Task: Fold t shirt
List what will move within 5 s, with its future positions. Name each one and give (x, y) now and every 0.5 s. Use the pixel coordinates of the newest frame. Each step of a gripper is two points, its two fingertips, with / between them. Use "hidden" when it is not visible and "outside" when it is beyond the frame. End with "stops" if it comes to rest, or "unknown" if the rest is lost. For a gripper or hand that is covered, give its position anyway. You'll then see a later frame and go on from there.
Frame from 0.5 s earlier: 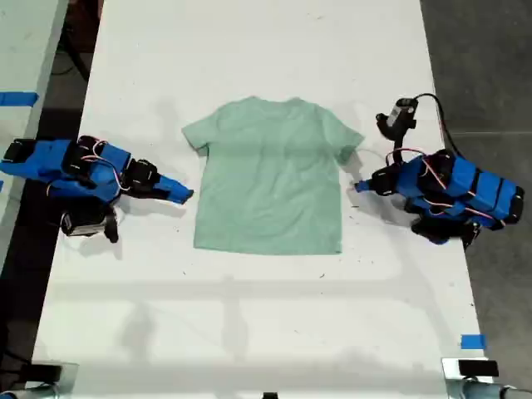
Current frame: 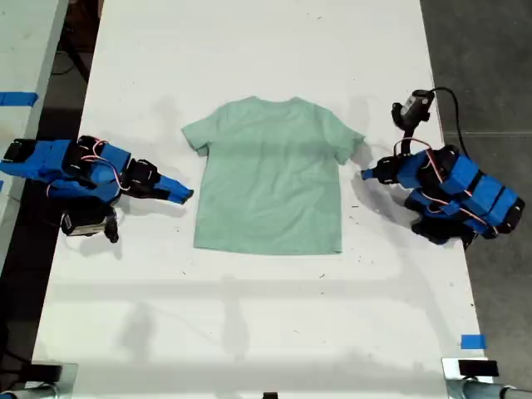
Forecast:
robot's right gripper: (369, 176)/(366, 176) (372, 172)/(370, 171) (356, 169)/(356, 169) (352, 144)/(336, 139) (367, 152)/(350, 146) (356, 146)/(344, 140) (349, 136)/(348, 135) (296, 117)/(295, 117) (276, 144)/(263, 143) (283, 116)/(267, 112) (357, 148)/(349, 144)

